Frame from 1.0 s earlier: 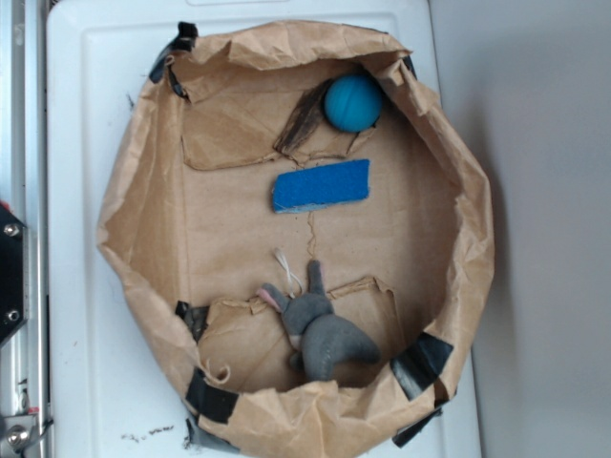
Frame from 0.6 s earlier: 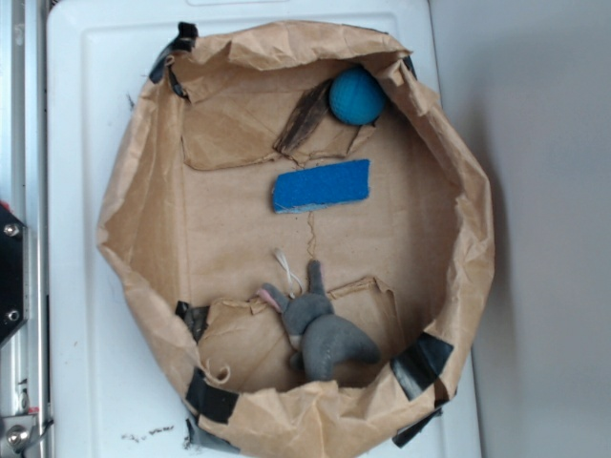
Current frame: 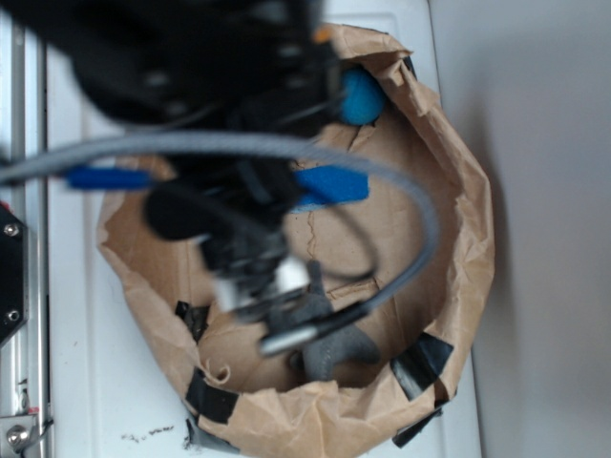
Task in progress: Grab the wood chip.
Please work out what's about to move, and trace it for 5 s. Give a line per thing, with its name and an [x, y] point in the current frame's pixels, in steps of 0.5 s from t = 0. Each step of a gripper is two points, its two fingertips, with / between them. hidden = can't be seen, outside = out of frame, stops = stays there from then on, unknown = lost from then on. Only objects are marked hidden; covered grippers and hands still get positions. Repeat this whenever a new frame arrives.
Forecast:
dark brown wood chip: hidden hidden hidden hidden [303, 118] [303, 118] [303, 118] [303, 118] [303, 118] [304, 121] [311, 135]
blue rectangular sponge: [321, 186] [321, 186] [321, 186] [321, 186] [321, 186] [315, 187] [284, 189] stops
black robot gripper: [229, 294]/[292, 275] [266, 285]/[326, 260] [272, 267]/[324, 246] [280, 202]/[322, 201] [291, 138]/[336, 192] [304, 140]/[349, 190] [283, 136]/[326, 189] [288, 108]/[339, 155] [291, 103]/[348, 140] [291, 132]/[337, 164] [302, 146]/[332, 167]

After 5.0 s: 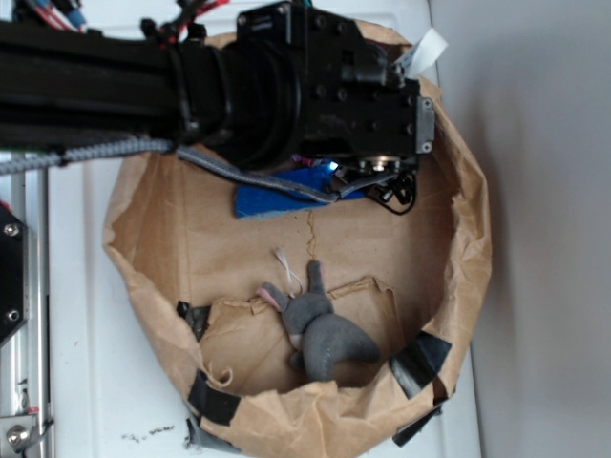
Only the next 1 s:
dark brown wood chip: [311, 135] [315, 143] [320, 150]
blue rectangular sponge: [283, 193] [281, 199] [277, 205]

